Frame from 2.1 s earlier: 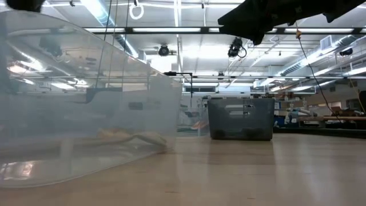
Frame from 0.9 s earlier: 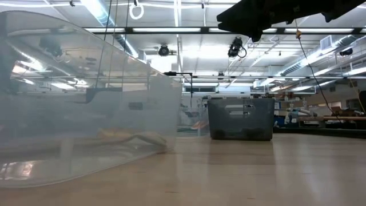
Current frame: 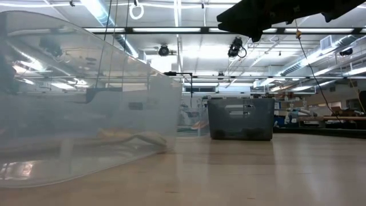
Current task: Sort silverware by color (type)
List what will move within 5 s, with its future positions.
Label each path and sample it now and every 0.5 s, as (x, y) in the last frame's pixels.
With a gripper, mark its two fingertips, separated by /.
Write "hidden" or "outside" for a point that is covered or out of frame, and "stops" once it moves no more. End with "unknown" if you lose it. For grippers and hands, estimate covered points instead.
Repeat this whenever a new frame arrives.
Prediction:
purple metallic spoon: hidden hidden hidden hidden (130, 64) (156, 50) (170, 49) (183, 70) (182, 99) (181, 110) (180, 111)
robot's left gripper: outside outside (11, 114)/(12, 113) (80, 76)/(80, 76) (129, 66)/(130, 66) (164, 43)/(164, 43) (175, 41)/(175, 40) (184, 71)/(185, 71) (183, 102)/(183, 101) (180, 110)/(181, 109) (177, 112)/(178, 112)
robot's right gripper: (218, 19)/(219, 27) (218, 19)/(219, 27) (218, 18)/(219, 26) (220, 16)/(220, 27) (223, 11)/(222, 23) (224, 14)/(223, 25) (225, 17)/(224, 27) stops

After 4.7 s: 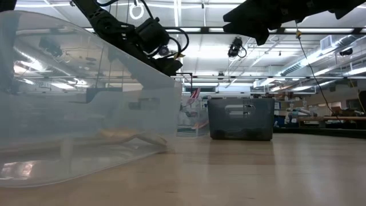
purple metallic spoon: (181, 110) (180, 112) (179, 116) (178, 120) stops
robot's left gripper: (180, 109)/(181, 109) (177, 113)/(177, 113) (175, 109)/(179, 107) (160, 54)/(162, 49) (124, 38)/(124, 30) (107, 33)/(105, 27) (101, 43)/(99, 36) (100, 66)/(98, 59) stops
robot's right gripper: (225, 19)/(224, 29) (225, 19)/(224, 29) (225, 20)/(224, 30) (229, 17)/(228, 27) outside/(253, 9) (282, 7)/(279, 14) (283, 31)/(281, 37) (279, 45)/(279, 51) stops

